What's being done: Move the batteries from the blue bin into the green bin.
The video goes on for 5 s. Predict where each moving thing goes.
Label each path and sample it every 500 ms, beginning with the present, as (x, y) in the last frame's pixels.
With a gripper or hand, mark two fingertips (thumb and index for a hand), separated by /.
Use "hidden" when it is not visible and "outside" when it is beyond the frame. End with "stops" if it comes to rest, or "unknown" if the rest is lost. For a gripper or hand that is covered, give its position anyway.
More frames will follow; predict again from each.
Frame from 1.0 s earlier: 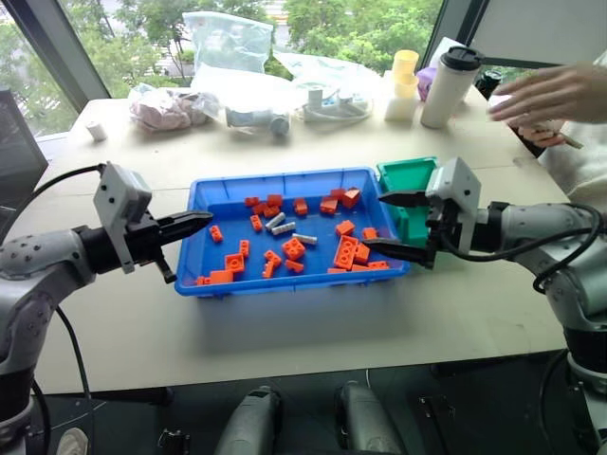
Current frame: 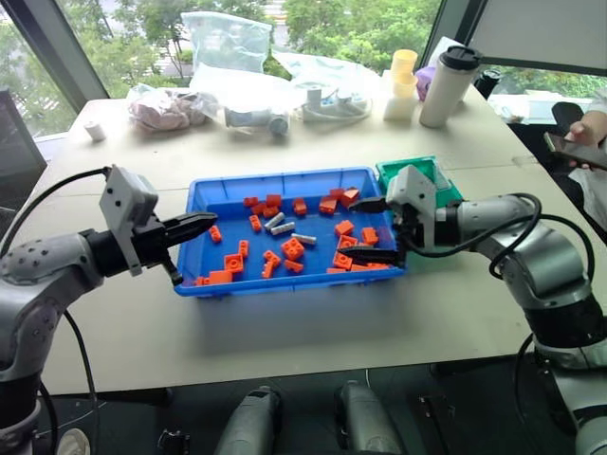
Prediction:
gray battery: (303, 239) (303, 240) (302, 241) (335, 173) (392, 204) (411, 222) hidden hidden hidden hidden hidden
orange square brick: (293, 248) (291, 250) (289, 252) (288, 255) (288, 255) (288, 255) (286, 256) (287, 248) (294, 237) (309, 242) (324, 246)
left gripper: (217, 216)/(215, 221) (224, 220)/(221, 225) (225, 222)/(222, 226) (228, 220)/(225, 226) (241, 212)/(238, 217) (228, 209)/(225, 214) (213, 209)/(210, 214) (212, 210)/(209, 215) (214, 210)/(211, 215) stops
right gripper: (338, 250)/(348, 207) (319, 247)/(327, 218) (302, 246)/(308, 233) (334, 181)/(338, 172) (396, 196)/(410, 182) (327, 214)/(341, 178) (278, 241)/(287, 204) (274, 240)/(278, 216) (276, 235)/(276, 222) (272, 241)/(276, 221) (267, 247)/(276, 220)
hand on the right: (566, 138)/(558, 155) (562, 138)/(560, 156) (560, 134)/(562, 156) (562, 138)/(567, 161) (557, 138)/(561, 158) (555, 140)/(561, 160) (550, 137)/(559, 162) (547, 137)/(557, 162) (543, 138)/(551, 160) stops

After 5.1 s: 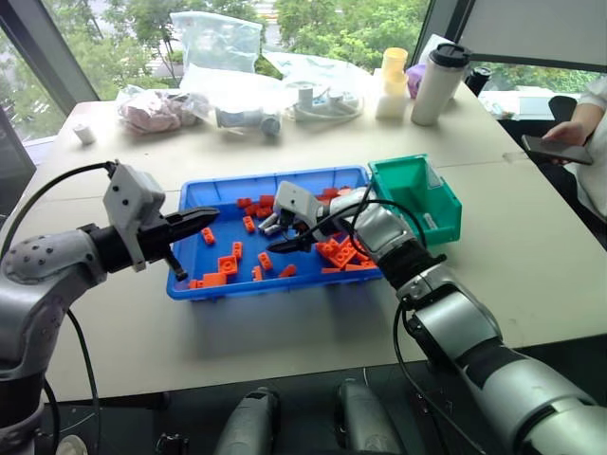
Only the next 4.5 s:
gray battery: (275, 227) (276, 229) (302, 221) (402, 183) (419, 222) hidden (418, 218) (421, 219) stops
gray battery: (267, 223) (267, 223) (268, 222) (271, 221) (272, 221) (273, 221) (266, 223) (300, 198) (334, 174) (387, 159)
left gripper: (219, 210)/(216, 216) (215, 211)/(212, 217) (218, 209)/(215, 215) (236, 209)/(233, 215) (239, 205)/(236, 209) (226, 204)/(223, 209) (208, 204)/(205, 209) (213, 205)/(210, 210) (219, 206)/(216, 211) (226, 207)/(223, 211)
right gripper: (267, 248)/(276, 220) (271, 242)/(276, 223) (298, 225)/(300, 215) (392, 180)/(401, 167) (369, 201)/(393, 172) (264, 235)/(282, 203) (259, 243)/(271, 212) (291, 216)/(305, 188) (324, 189)/(339, 164) (375, 172)/(395, 149)

